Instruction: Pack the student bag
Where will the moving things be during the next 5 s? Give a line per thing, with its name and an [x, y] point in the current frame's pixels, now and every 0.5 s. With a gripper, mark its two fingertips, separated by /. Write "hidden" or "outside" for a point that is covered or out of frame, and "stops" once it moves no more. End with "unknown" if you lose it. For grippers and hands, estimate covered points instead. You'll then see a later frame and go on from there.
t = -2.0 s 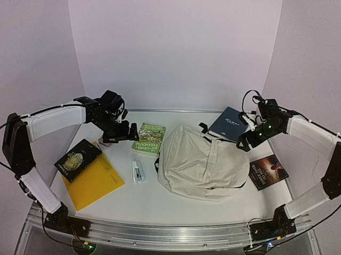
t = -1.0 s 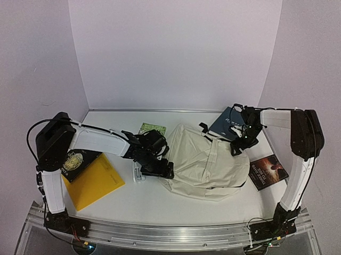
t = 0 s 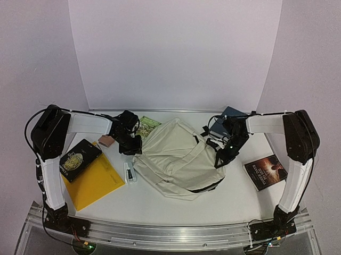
cream backpack: [179, 160] [189, 158] [184, 158] stops
left gripper: [137, 154]/[141, 154] [153, 139]/[157, 138] [148, 140]/[159, 139] [143, 154]/[158, 153] [147, 165]/[158, 165] [149, 169]/[161, 169] [147, 175]/[158, 177] [150, 175]/[156, 176] [151, 175]/[154, 174] [152, 173]/[154, 171] [155, 171]/[156, 169]
right gripper: [215, 168]/[218, 167] [225, 170]/[228, 171] [221, 166]/[226, 166] [223, 160]/[230, 159] [219, 166]/[225, 166] [215, 164]/[222, 164] [211, 163]/[219, 163] [207, 159]/[211, 161] [189, 161]/[191, 162] [164, 169]/[166, 171] [160, 168]/[161, 170]

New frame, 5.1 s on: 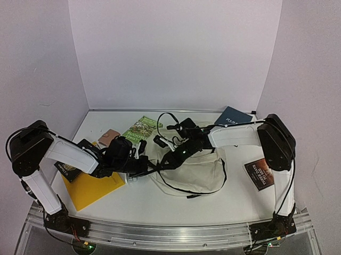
left gripper: [155, 171]/[157, 169] [147, 166]/[155, 161] [140, 161]/[153, 154] [142, 161]/[153, 155] [146, 155]/[149, 154] [144, 147]/[147, 145] [137, 154]/[150, 146] [146, 165]/[158, 159] [150, 167]/[156, 164] [147, 163]/[152, 160] [142, 159]/[150, 153]
right gripper: [159, 167]/[161, 169] [159, 164]/[161, 167] [159, 162]/[162, 164] [160, 163]/[162, 165] [165, 165]/[167, 167] [173, 171]/[175, 173] [162, 160]/[164, 163] [161, 161]/[163, 163] [163, 169]/[165, 172] [171, 173]/[173, 175] [181, 174]/[183, 176]

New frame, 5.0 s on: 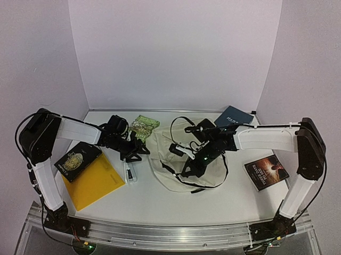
left gripper: [142, 159]/[150, 153] [142, 147]/[144, 144] [154, 172]/[156, 171] [159, 172]/[163, 169] [164, 173]/[169, 167] [161, 168]/[165, 163] [154, 166]/[159, 161] [155, 169]/[164, 165] [174, 174]/[186, 169] [173, 177]/[180, 172] [167, 176]/[172, 173]
right gripper: [181, 174]/[183, 176] [176, 165]/[178, 167] [177, 166]/[180, 168] [181, 168]/[183, 170] [185, 169]/[187, 172] [194, 171]/[197, 173] [197, 169]/[199, 171] [200, 169]/[202, 171] [196, 168]/[199, 171] [198, 171]/[200, 173] [203, 170]/[205, 172]

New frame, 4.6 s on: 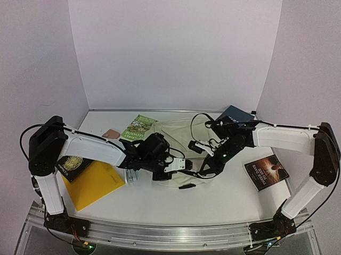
cream backpack: [181, 152] [181, 153] [180, 153] [179, 153] [178, 153] [176, 152] [176, 151] [175, 152] stops
left gripper: [171, 178]/[176, 173] [166, 176]/[170, 172] [165, 175]/[169, 172] [180, 176]/[185, 172] [176, 176]/[181, 171] [167, 173]/[171, 168] [161, 172]/[165, 167] [166, 175]/[170, 171] [172, 177]/[175, 174] [163, 166]/[166, 163] [161, 148]/[164, 146]
right gripper: [199, 172]/[201, 174] [204, 169]/[207, 171] [209, 166]/[211, 168] [208, 166]/[210, 168] [213, 164]/[216, 167] [214, 157]/[216, 159] [212, 151]/[214, 152] [218, 145]/[223, 147] [225, 140]/[233, 142] [214, 139]/[220, 141] [200, 146]/[208, 151]

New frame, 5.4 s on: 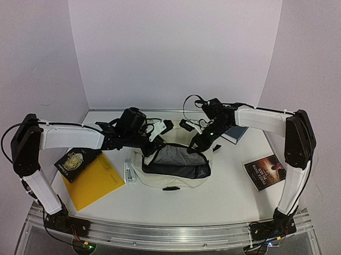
pale blue stapler: [130, 172] [130, 172] [130, 172] [130, 172] [130, 172] [130, 172] [130, 172] [130, 170] [132, 164] hidden hidden
yellow folder: [91, 177] [91, 177] [91, 177] [91, 177] [91, 177] [91, 177] [91, 177] [91, 177] [92, 174] [93, 170] [94, 168]
left gripper: [163, 146]/[166, 144] [148, 156]/[154, 150] [142, 146]/[147, 141] [141, 130]/[144, 127] [155, 145]/[161, 136] [152, 140]/[157, 133] [131, 156]/[141, 157] [115, 170]/[129, 176] [118, 172]/[127, 174] [115, 164]/[126, 168] [112, 162]/[127, 170]
right gripper: [187, 151]/[190, 152] [187, 138]/[190, 140] [192, 137]/[194, 139] [197, 140]/[200, 142] [196, 141]/[199, 143] [194, 141]/[200, 144] [196, 133]/[204, 137] [198, 127]/[208, 132] [200, 129]/[210, 134] stops

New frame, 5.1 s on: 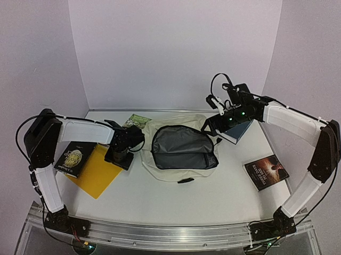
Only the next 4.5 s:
yellow folder: [94, 168] [94, 168] [94, 167] [94, 166] [94, 166] [95, 166] [95, 166] [95, 165] [95, 164] [101, 162]
left gripper: [112, 161]/[127, 170] [115, 164]/[128, 174] [118, 162]/[129, 173] [119, 161]/[130, 172] [118, 161]/[130, 172] [119, 161]/[130, 171] [119, 160]/[130, 171] [118, 160]/[129, 170] [118, 160]/[126, 169] [123, 154]/[131, 163]

